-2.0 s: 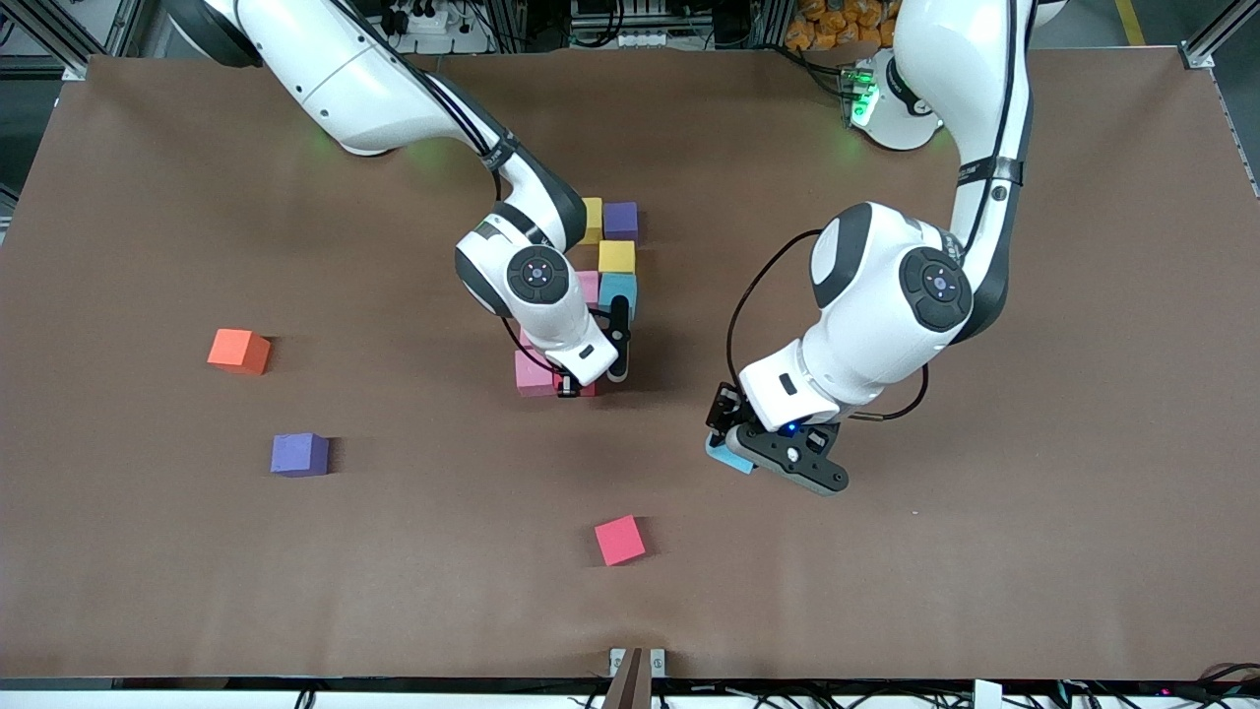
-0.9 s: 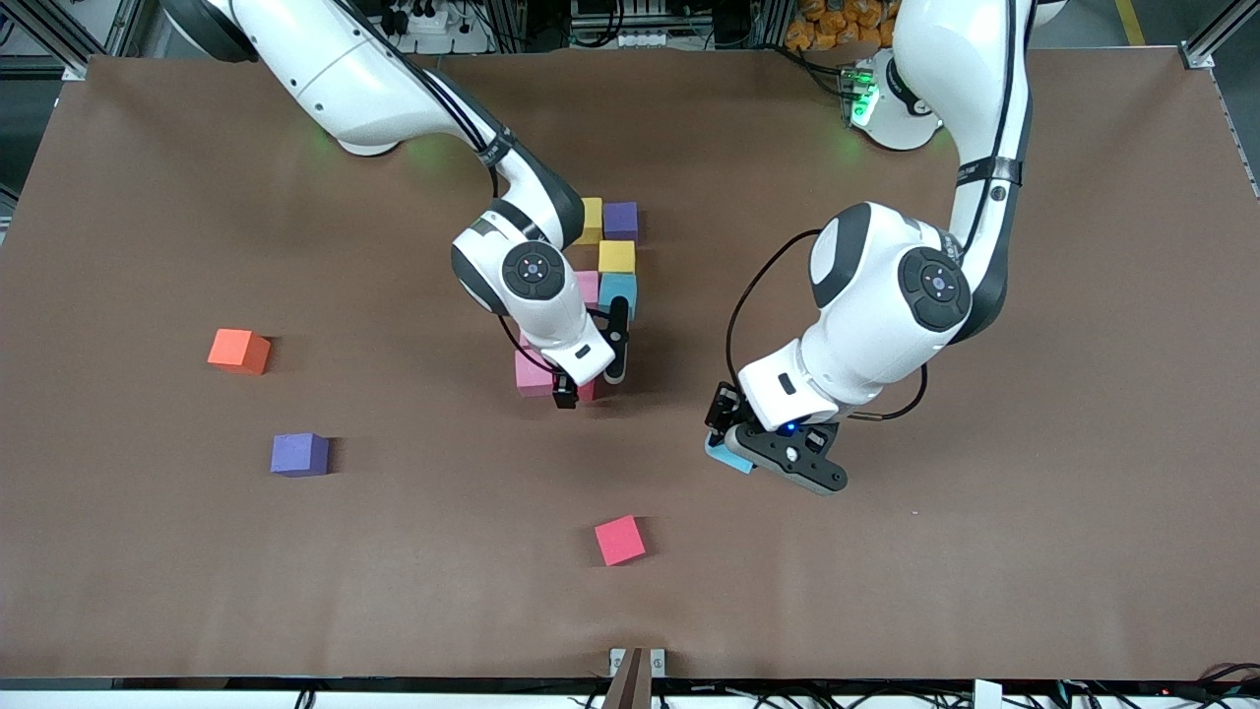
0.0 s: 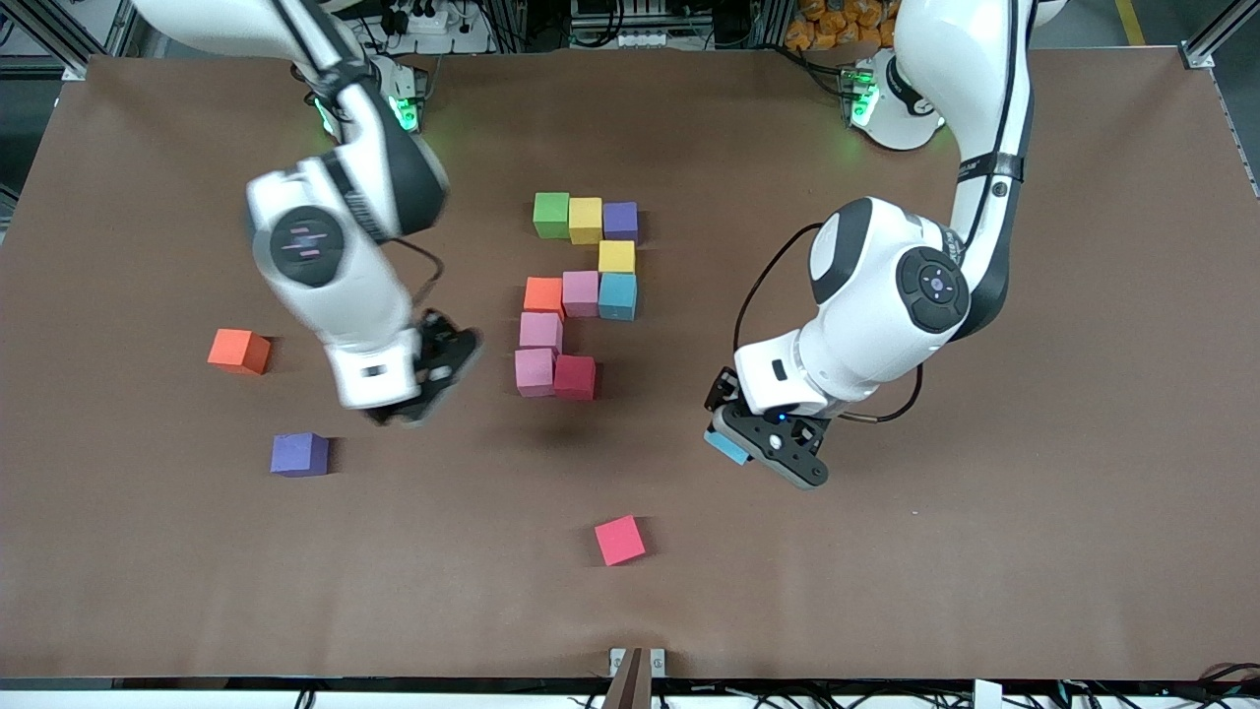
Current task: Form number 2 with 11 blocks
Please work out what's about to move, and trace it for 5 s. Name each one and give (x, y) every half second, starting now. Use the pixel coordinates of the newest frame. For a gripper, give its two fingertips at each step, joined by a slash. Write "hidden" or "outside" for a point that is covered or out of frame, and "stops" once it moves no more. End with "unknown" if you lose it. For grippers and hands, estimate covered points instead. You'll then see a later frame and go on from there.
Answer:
light blue block: (730, 441) hidden (632, 374) (606, 359) (611, 358) (619, 355) (620, 356) (621, 359) (627, 365) (623, 369) (616, 371)
robot's left gripper: (711, 428)/(746, 453) (654, 380)/(670, 414) (624, 355)/(623, 385) (598, 334)/(588, 361) (608, 342)/(601, 371) (614, 339)/(610, 367) (614, 341)/(612, 369) (615, 344)/(613, 372) (622, 350)/(621, 377) (616, 352)/(615, 380) (608, 356)/(607, 384)
robot's right gripper: (400, 412)/(442, 361) (243, 417)/(311, 389) (170, 380)/(246, 373) (125, 337)/(200, 335) (89, 294)/(167, 294) (109, 294)/(186, 292) (108, 294)/(185, 293) (92, 295)/(168, 295) stops

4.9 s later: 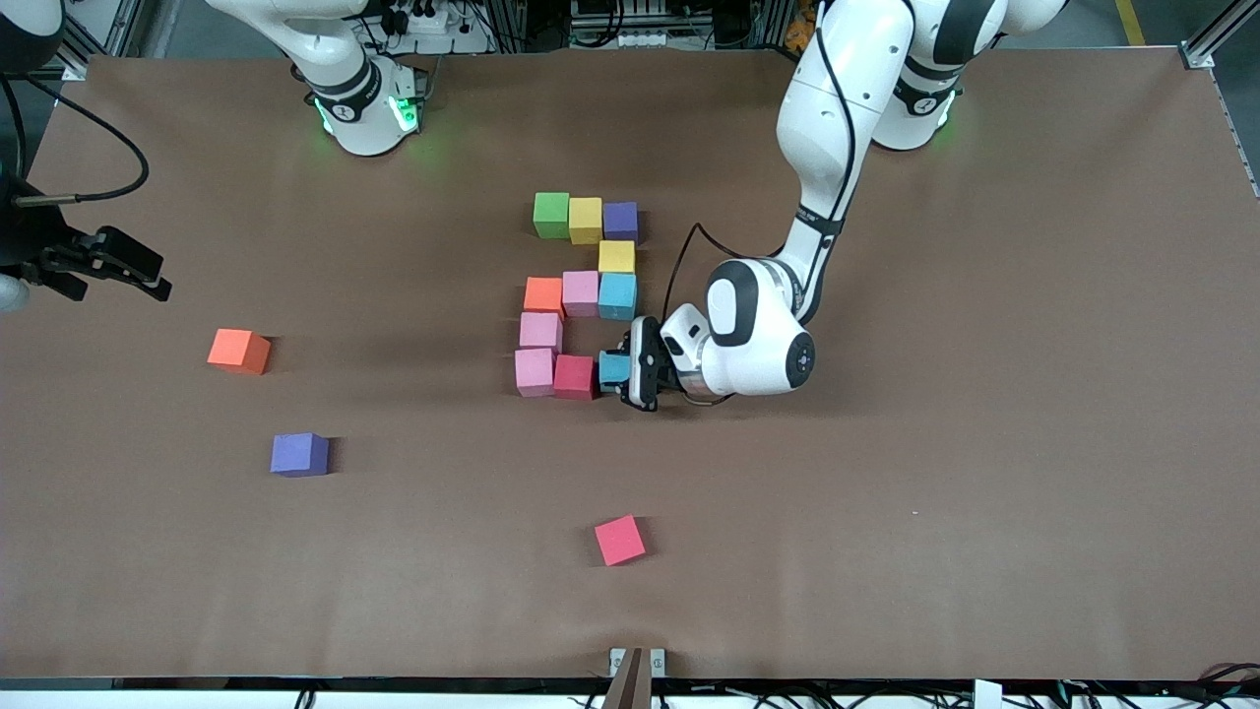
robot's left gripper: (609, 355)/(608, 383) (605, 358)/(604, 386) (603, 359)/(602, 387) (600, 349)/(601, 397) (599, 348)/(600, 400) (601, 347)/(599, 404) (676, 383)/(694, 447) (791, 420)/(842, 466) (859, 410)/(926, 435) (954, 345)/(1031, 361) (1062, 299)/(1143, 308)
robot's right gripper: (88, 294)/(166, 294) (87, 294)/(164, 294) (84, 294)/(162, 294) (74, 294)/(152, 295) (73, 295)/(151, 296) (69, 295)/(148, 296) (50, 293)/(131, 295) (31, 287)/(115, 289) (29, 281)/(112, 283) (14, 273)/(95, 278) (18, 273)/(99, 278)

